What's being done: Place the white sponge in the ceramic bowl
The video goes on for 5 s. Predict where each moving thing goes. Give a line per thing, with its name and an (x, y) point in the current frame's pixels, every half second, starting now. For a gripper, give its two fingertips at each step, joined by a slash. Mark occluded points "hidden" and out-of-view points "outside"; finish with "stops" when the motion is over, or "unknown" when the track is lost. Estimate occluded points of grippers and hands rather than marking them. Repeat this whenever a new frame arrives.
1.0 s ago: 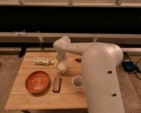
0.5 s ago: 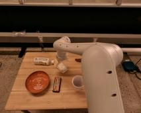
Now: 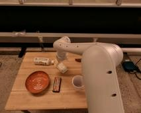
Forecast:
white sponge: (62, 68) (62, 68) (62, 68) (62, 68) (62, 68) (62, 68) (62, 68) (62, 68) (60, 67) (52, 68) (41, 72)
robot's right gripper: (55, 67)/(66, 61) (55, 67)/(66, 61) (55, 67)/(66, 61) (55, 67)/(66, 61) (55, 69)/(65, 63) (57, 71)/(67, 64) (60, 70)/(64, 67) (62, 68)/(62, 68) (61, 67)/(61, 67) (53, 68)/(53, 68) (42, 72)/(43, 71)

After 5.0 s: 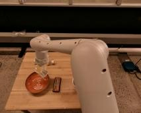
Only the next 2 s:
white sponge: (41, 72) (36, 77) (37, 77) (39, 80) (39, 81)
robot's right gripper: (42, 72)/(43, 71) (35, 80)/(40, 74) (34, 83)/(42, 73) (33, 83)/(41, 72) (35, 77)/(43, 67)

